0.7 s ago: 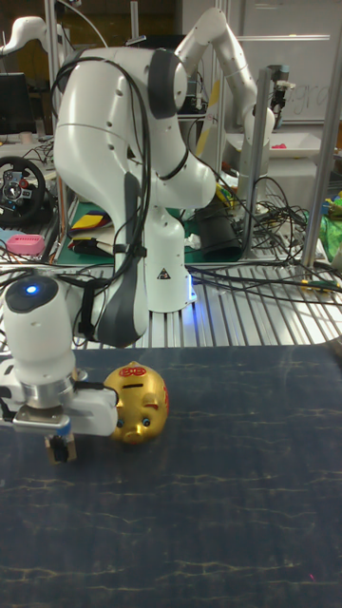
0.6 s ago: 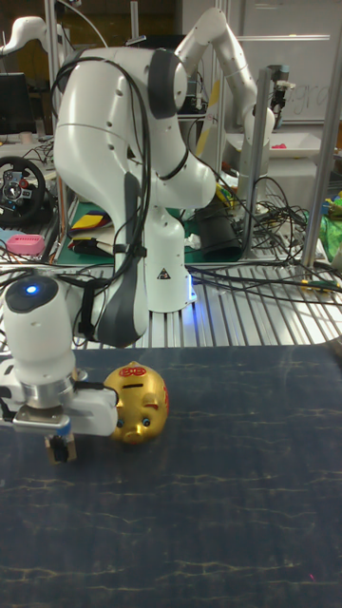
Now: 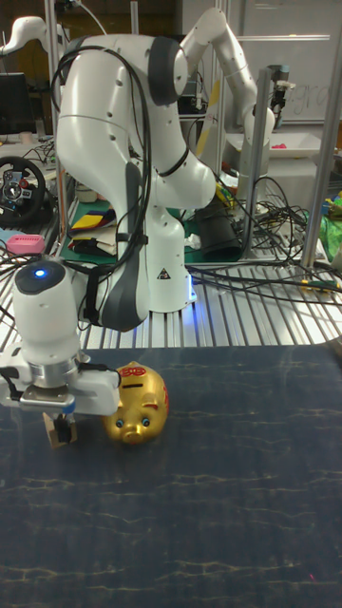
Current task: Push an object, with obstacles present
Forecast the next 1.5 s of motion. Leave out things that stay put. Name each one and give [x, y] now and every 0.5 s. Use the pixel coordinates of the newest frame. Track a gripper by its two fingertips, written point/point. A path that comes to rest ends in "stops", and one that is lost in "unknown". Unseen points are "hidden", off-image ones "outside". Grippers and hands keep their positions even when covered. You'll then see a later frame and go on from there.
robot gripper: [62, 441]/[68, 441] [60, 434]/[66, 434] [59, 423]/[65, 423] [62, 405]/[68, 405]

